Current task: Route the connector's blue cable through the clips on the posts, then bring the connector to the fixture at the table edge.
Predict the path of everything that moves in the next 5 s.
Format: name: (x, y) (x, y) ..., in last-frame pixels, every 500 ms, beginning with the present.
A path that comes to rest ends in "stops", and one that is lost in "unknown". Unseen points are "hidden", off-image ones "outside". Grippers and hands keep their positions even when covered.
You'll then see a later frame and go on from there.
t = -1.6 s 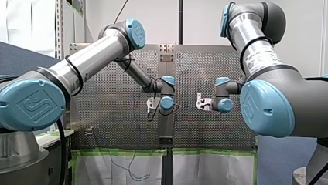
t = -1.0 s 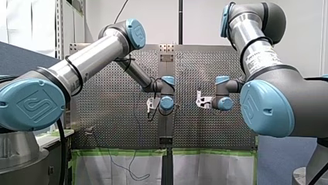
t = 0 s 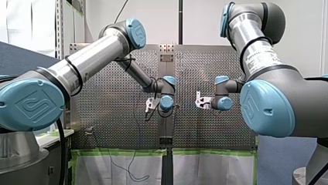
robot's left gripper: (166, 108) (167, 107) (171, 105) (174, 107) (176, 107) (176, 107) (177, 106) (179, 104) (184, 97) (176, 92) (171, 86)

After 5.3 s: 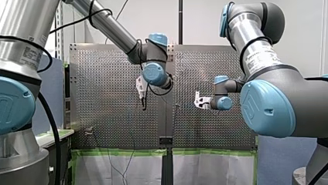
blue cable with connector: (134, 132) (134, 132) (134, 132) (134, 132) (135, 132) (137, 130) (139, 128) (143, 123) (146, 117) (149, 113) (149, 115)
robot's left gripper: (167, 83) (161, 79) (154, 77) (150, 88) (146, 98) (145, 97) stops
robot's right gripper: (201, 103) (201, 103) (201, 103) (201, 103) (201, 103) (207, 98) (211, 90) (217, 78) (227, 63) (235, 55) (238, 67)

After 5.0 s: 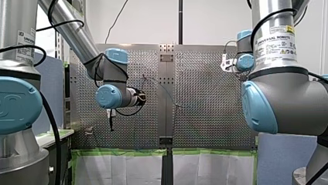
robot's right gripper: (238, 67) (237, 74) (242, 77) (251, 76) (246, 79) (246, 77) (244, 79) (242, 78) stops

